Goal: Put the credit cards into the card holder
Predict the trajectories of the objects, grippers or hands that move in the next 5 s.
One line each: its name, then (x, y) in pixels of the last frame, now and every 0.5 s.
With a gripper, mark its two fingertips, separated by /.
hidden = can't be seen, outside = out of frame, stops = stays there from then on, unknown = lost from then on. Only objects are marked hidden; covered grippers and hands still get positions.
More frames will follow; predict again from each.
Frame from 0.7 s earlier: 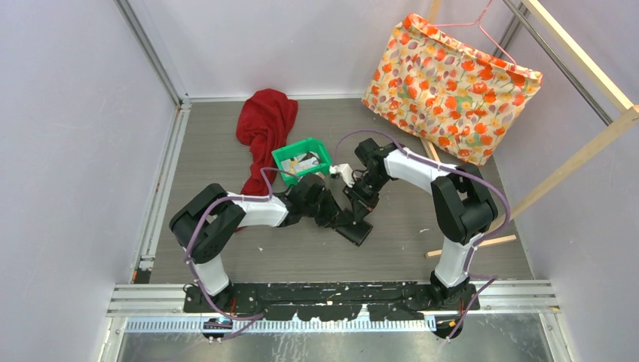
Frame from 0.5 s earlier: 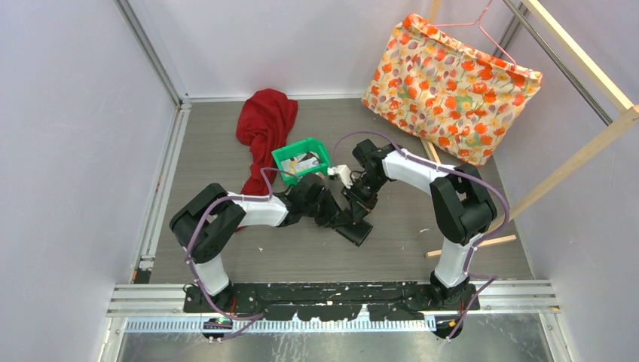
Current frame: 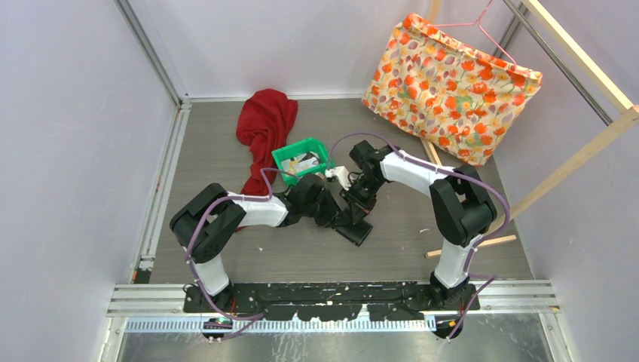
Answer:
robot's left gripper: (347, 223)/(349, 221) (347, 223)/(349, 222) (347, 223)/(349, 222) (347, 223)/(348, 222) (347, 223)/(348, 222) (334, 214)/(340, 211) (265, 155)/(294, 158) (245, 147)/(276, 151) (255, 162)/(283, 166) stops
robot's right gripper: (355, 222)/(355, 222) (355, 223)/(355, 223) (354, 223)/(354, 223) (354, 225)/(354, 225) (351, 231)/(351, 230) (361, 206)/(365, 197) (387, 140)/(409, 125) (402, 123)/(431, 116) (397, 131)/(424, 124) (389, 142)/(411, 136) (389, 142)/(411, 135)

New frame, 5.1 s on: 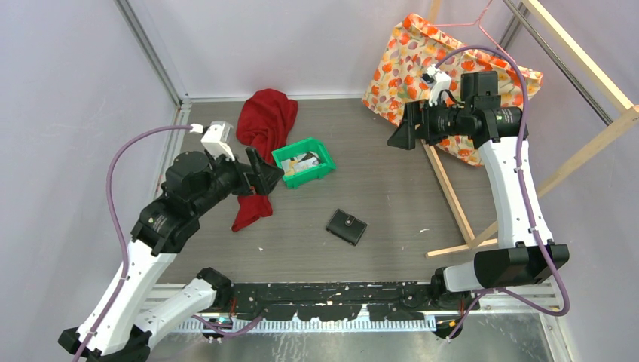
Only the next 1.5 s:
robot's left gripper: (255, 167)/(283, 169) (253, 168)/(281, 170) (253, 168)/(281, 170) (271, 169)/(296, 172)

